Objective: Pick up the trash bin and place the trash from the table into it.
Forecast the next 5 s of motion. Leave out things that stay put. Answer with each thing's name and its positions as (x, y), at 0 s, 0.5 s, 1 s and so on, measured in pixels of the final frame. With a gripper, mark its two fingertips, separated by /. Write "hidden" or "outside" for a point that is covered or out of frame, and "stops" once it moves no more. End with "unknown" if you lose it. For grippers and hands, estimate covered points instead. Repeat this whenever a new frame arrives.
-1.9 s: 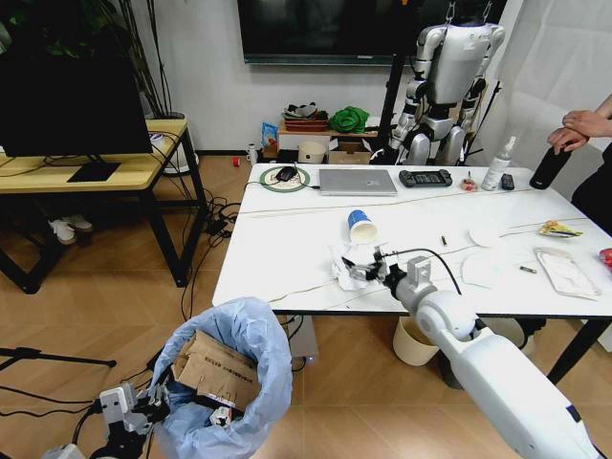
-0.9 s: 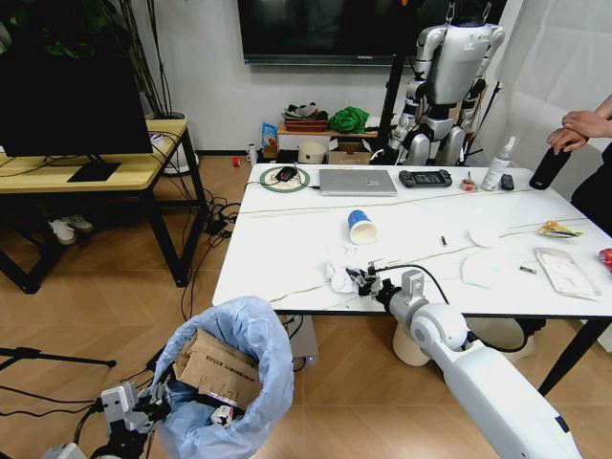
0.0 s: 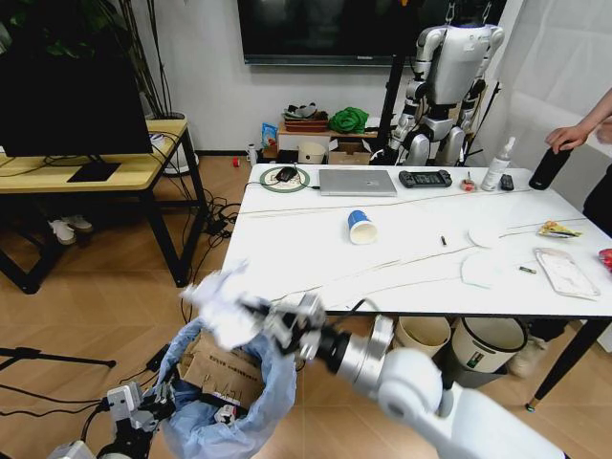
trash bin with blue liner: (228, 382) (233, 380) (232, 381) (231, 380) (229, 379) (229, 379) (230, 379) (231, 379) (234, 381) (238, 383) (242, 385)
crumpled white tissue: (225, 306) (232, 379) (233, 375) (233, 374) (232, 373) (231, 373) (231, 373) (232, 373) (235, 374) (240, 375) (245, 375)
blue and white paper cup: (361, 228) (361, 228) (361, 228) (361, 228) (361, 228) (335, 227) (290, 227) (244, 275) (210, 374) (221, 384) (232, 395)
robot's left gripper: (175, 366)/(175, 365) (181, 364)/(181, 364) (180, 367)/(180, 367) (177, 366)/(178, 366) (177, 365)/(177, 365) (177, 365)/(177, 365) (177, 365)/(177, 365) (177, 367)/(177, 367) (181, 366)/(181, 366) (184, 366)/(184, 366) (191, 367)/(191, 367)
robot's right gripper: (237, 311)/(237, 311) (229, 348)/(223, 359) (297, 244)/(273, 260) (365, 231)/(337, 234) (358, 229)/(341, 229) (354, 229)/(351, 229) (324, 210)/(324, 210) (227, 293)/(227, 293) (237, 367)/(228, 380) (277, 339)/(252, 370) (374, 275)/(343, 291)

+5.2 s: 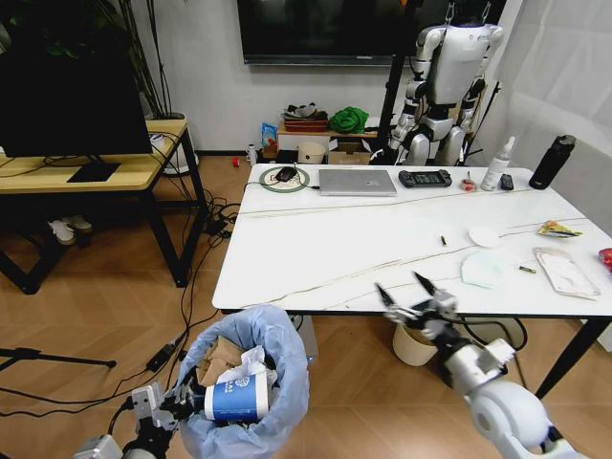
trash bin with blue liner: (244, 386) (252, 397) (268, 405) (268, 405) (264, 403) (259, 401) (261, 401) (265, 402) stops
crumpled white tissue: (247, 376) (254, 387) (269, 397) (269, 397) (264, 395) (259, 393) (262, 393) stops
blue and white paper cup: (236, 399) (244, 411) (260, 422) (260, 422) (256, 420) (251, 417) (253, 418) (256, 420) stops
flat white plastic package: (567, 273) (567, 273) (567, 273) (562, 273) (556, 273) (549, 273) (533, 273) (518, 273) (500, 273) (481, 273) (462, 273)
light blue face mask: (483, 269) (483, 269) (483, 269) (478, 269) (471, 270) (464, 270) (448, 270) (433, 270) (416, 270) (396, 270) (376, 270)
small black battery: (528, 270) (528, 270) (528, 270) (523, 270) (516, 270) (510, 271) (495, 271) (480, 271) (463, 271) (444, 270) (424, 270)
small black battery: (444, 241) (444, 241) (444, 241) (439, 241) (433, 242) (428, 242) (414, 242) (400, 242) (384, 242) (367, 241) (350, 241)
round white plastic lid: (484, 237) (484, 237) (484, 237) (480, 237) (474, 238) (469, 238) (455, 237) (441, 238) (425, 238) (408, 238) (390, 237)
robot's left gripper: (193, 370)/(193, 370) (204, 386)/(204, 386) (225, 393)/(225, 393) (211, 395)/(211, 395) (206, 389)/(207, 389) (208, 390)/(208, 390) (212, 390)/(212, 390) (215, 391)/(215, 391) stops
robot's right gripper: (420, 277)/(388, 287) (468, 327)/(433, 327) (469, 343)/(433, 341) (461, 339)/(427, 338) (452, 336)/(419, 336) (456, 335)/(424, 334) (461, 334)/(428, 333) (465, 334)/(432, 333) (466, 332)/(433, 331) (470, 331)/(437, 330) (478, 327)/(445, 326)

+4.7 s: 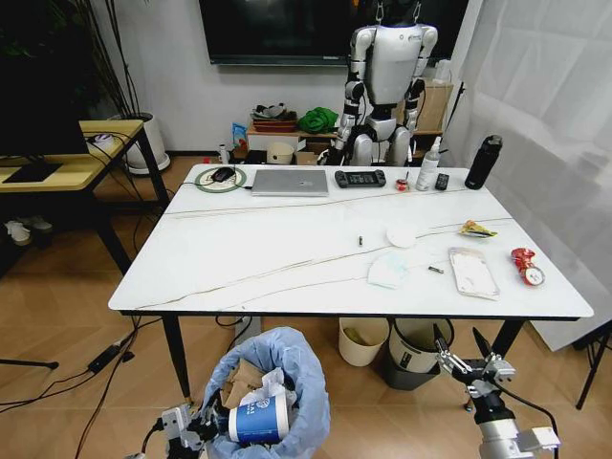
trash bin with blue liner: (267, 402) (266, 402) (257, 401) (246, 398) (246, 398) (248, 398) (251, 399) (254, 403) (257, 407) (263, 406) (266, 403)
crumpled white tissue: (267, 394) (266, 394) (258, 394) (247, 391) (247, 390) (249, 391) (253, 393) (255, 396) (258, 400) (265, 399) (267, 397)
blue and white paper cup: (259, 420) (258, 420) (251, 421) (241, 418) (242, 417) (244, 418) (247, 420) (250, 424) (253, 429) (260, 428) (261, 425)
flat white plastic package: (473, 273) (455, 273) (455, 273) (455, 273) (455, 273) (454, 274) (449, 268) (378, 294) (290, 330) (251, 355) (254, 362)
light blue face mask: (388, 270) (368, 270) stops
small black battery: (436, 270) (416, 270) stops
small black battery: (361, 241) (342, 241) stops
round white plastic lid: (401, 237) (383, 237) stops
robot's left gripper: (217, 392)/(217, 392) (215, 393)/(215, 393) (204, 394)/(204, 394) (193, 393)/(193, 393) (195, 393)/(195, 393) (197, 394)/(197, 394) (200, 394)/(200, 394) (201, 395)/(201, 395) (207, 400)/(207, 400) (213, 399)/(213, 399) (213, 396)/(213, 396)
robot's right gripper: (472, 330)/(439, 329) (488, 320)/(454, 320) (486, 292)/(452, 300) (473, 285)/(442, 294) (468, 277)/(446, 283) (465, 285)/(459, 287) (460, 279)/(460, 279) (414, 259)/(414, 259) (311, 328)/(311, 328) (281, 361)/(281, 361) (283, 371)/(282, 371)

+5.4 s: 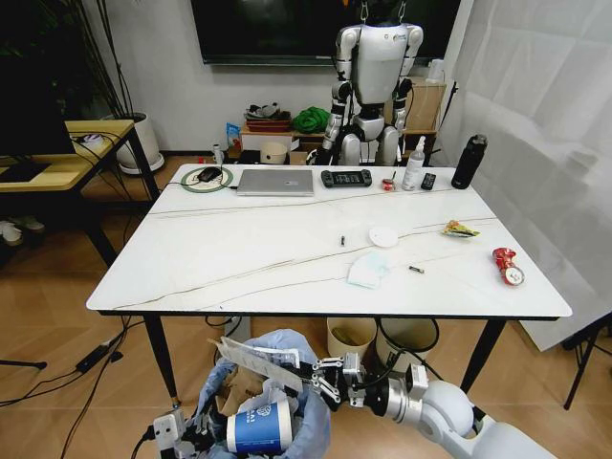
trash bin with blue liner: (264, 404) (266, 404) (263, 401) (259, 402) (262, 400) (271, 400) (272, 398) (273, 397) (272, 397) (268, 392) (269, 391)
blue and white paper cup: (259, 427) (260, 427) (259, 425) (255, 426) (256, 424) (265, 422) (265, 420) (266, 418) (265, 418) (260, 413) (262, 410)
flat white plastic package: (256, 362) (256, 375) (250, 390) (247, 400) (250, 400) (258, 398) (258, 395) (258, 393) (257, 393) (251, 390) (251, 387)
light blue face mask: (368, 270) (368, 270) (368, 270) (368, 270) (368, 270) (368, 270) (368, 269) (368, 268) (337, 261) (258, 346) (256, 365)
robot's left gripper: (211, 397)/(211, 397) (211, 395)/(212, 395) (210, 394)/(211, 394) (205, 394)/(206, 394) (207, 391)/(208, 391) (216, 388)/(216, 388) (218, 387)/(218, 387) (219, 385)/(219, 385) (218, 385)/(218, 385) (213, 381)/(213, 381) (213, 379)/(213, 378)
robot's right gripper: (286, 368)/(286, 369) (287, 381)/(287, 381) (287, 382)/(285, 391) (297, 373)/(290, 412) (368, 260)/(345, 282) (405, 255)/(378, 262) (384, 266)/(368, 269) (374, 267)/(371, 268) (341, 259)/(341, 259) (266, 341)/(266, 341) (272, 362)/(268, 372)

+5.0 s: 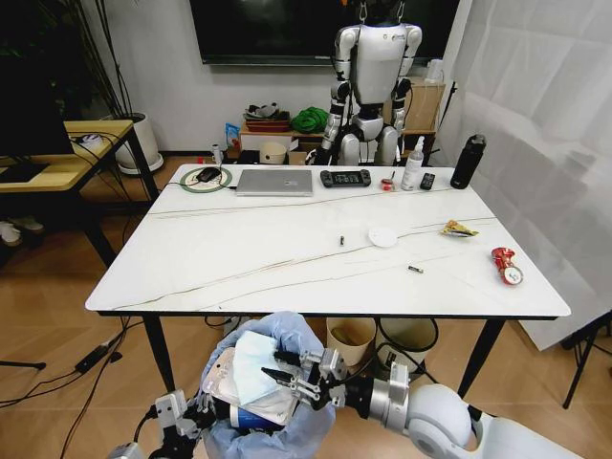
small black battery: (416, 270) (416, 270) (416, 270) (416, 270) (415, 269) (413, 268) (356, 265) (287, 304) (256, 354) (260, 359) (254, 363)
robot's right gripper: (274, 359)/(269, 371) (305, 317)/(286, 348) (389, 244)/(362, 254) (430, 264)/(405, 274) (429, 269)/(414, 274) (418, 274)/(418, 274) (393, 256)/(393, 256) (276, 321)/(276, 321) (273, 343)/(267, 356) (345, 241)/(321, 252) (352, 231)/(324, 238)

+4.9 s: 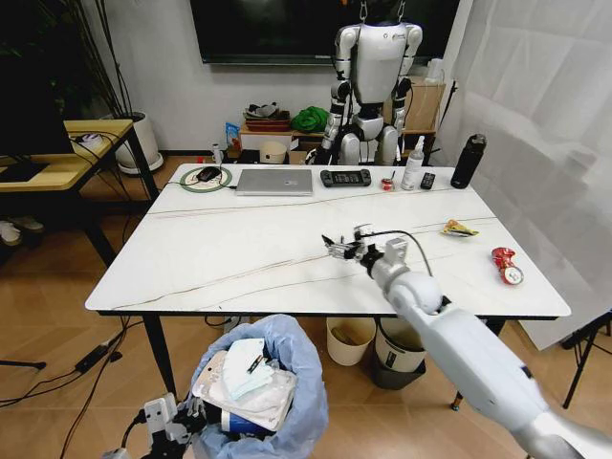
trash bin with blue liner: (259, 392) (254, 391) (253, 390) (253, 390) (253, 388) (252, 387) (251, 386) (242, 396) (235, 402) (237, 400) (238, 398)
blue and white paper cup: (253, 414) (248, 413) (248, 411) (248, 411) (247, 409) (246, 408) (246, 406) (239, 419) (232, 428) (234, 425) (235, 422)
flat white plastic package: (244, 390) (239, 389) (238, 388) (237, 387) (236, 386) (235, 384) (234, 383) (228, 395) (221, 402) (224, 400) (224, 397)
light blue face mask: (247, 369) (241, 368) (240, 367) (239, 366) (239, 364) (238, 362) (237, 360) (232, 370) (227, 375) (239, 366) (242, 362)
small black battery: (255, 363) (249, 363) (248, 362) (248, 361) (246, 359) (245, 356) (243, 354) (237, 363) (232, 370) hidden hidden
small black battery: (342, 241) (342, 241) (342, 241) (341, 240) (313, 268) (272, 310) (234, 349) (229, 359) (223, 368) hidden hidden
robot's left gripper: (206, 380)/(206, 380) (194, 381)/(194, 381) (197, 381)/(197, 381) (197, 380)/(197, 380) (198, 377)/(198, 377) (198, 376)/(198, 376) (194, 376)/(194, 376) (186, 390)/(186, 390) (179, 398)/(179, 398) (181, 394)/(181, 394) (181, 391)/(181, 391)
robot's right gripper: (357, 229)/(330, 236) (345, 240)/(320, 246) (351, 244)/(337, 247) (344, 247)/(344, 248) (317, 235)/(317, 235) (235, 337)/(235, 337) (252, 334)/(244, 348) (295, 272)/(271, 297) (360, 234)/(333, 250) (397, 227)/(373, 240) (388, 236)/(368, 247)

